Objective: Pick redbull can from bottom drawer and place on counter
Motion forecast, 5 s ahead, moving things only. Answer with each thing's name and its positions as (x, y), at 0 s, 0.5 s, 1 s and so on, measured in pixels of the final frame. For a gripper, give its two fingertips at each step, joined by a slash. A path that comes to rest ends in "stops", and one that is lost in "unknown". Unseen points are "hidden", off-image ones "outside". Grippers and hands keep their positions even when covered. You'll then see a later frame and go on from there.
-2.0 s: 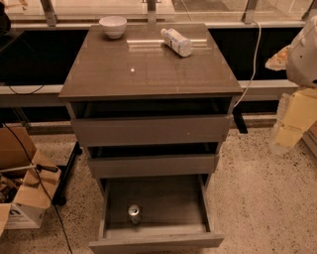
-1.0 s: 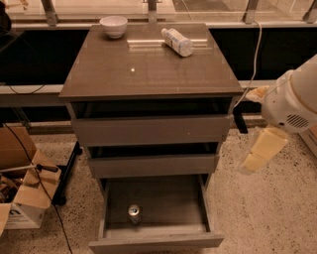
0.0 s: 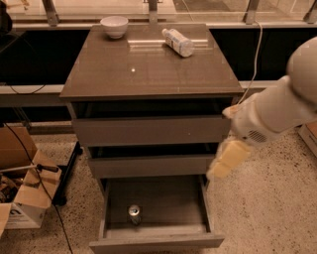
robot gripper: (211, 177)/(224, 112) (191, 182)/(206, 123) (171, 187)/(187, 133) (165, 191)/(182, 142) (155, 200)/(171, 159) (154, 213)/(171, 177) (152, 221)/(169, 188) (150, 219)/(168, 188) (146, 213)/(163, 187) (138, 216)/(155, 194) (131, 219)/(147, 200)

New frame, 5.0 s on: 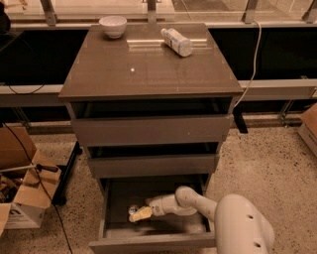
silver Red Bull can: (134, 214) (134, 214) (133, 214) (143, 212) (154, 211) (166, 206) (181, 192) (195, 155) (207, 111) (207, 106) (206, 105)
robot gripper: (131, 219)/(147, 200) (125, 219)/(137, 203) (121, 215)/(128, 204) (133, 210)/(138, 201) (144, 205)/(149, 197) (157, 196)/(161, 190) (170, 180)/(175, 174) (180, 144)/(185, 138) (188, 100)/(191, 94) (187, 94)/(190, 89) (185, 93)/(189, 88)

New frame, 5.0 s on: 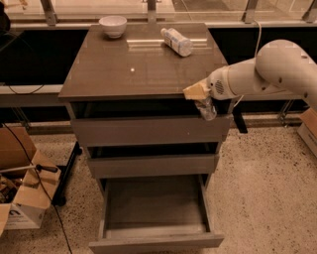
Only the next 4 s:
silver Red Bull can: (206, 105) (201, 96) (197, 87) (190, 67) (181, 54) (175, 50) (170, 48) stops
robot gripper: (185, 93)/(189, 88) (183, 82)/(187, 77) (181, 71)/(185, 65) (175, 48)/(180, 42) (164, 36)/(169, 30) (160, 31)/(166, 25) (158, 27)/(163, 22) stops

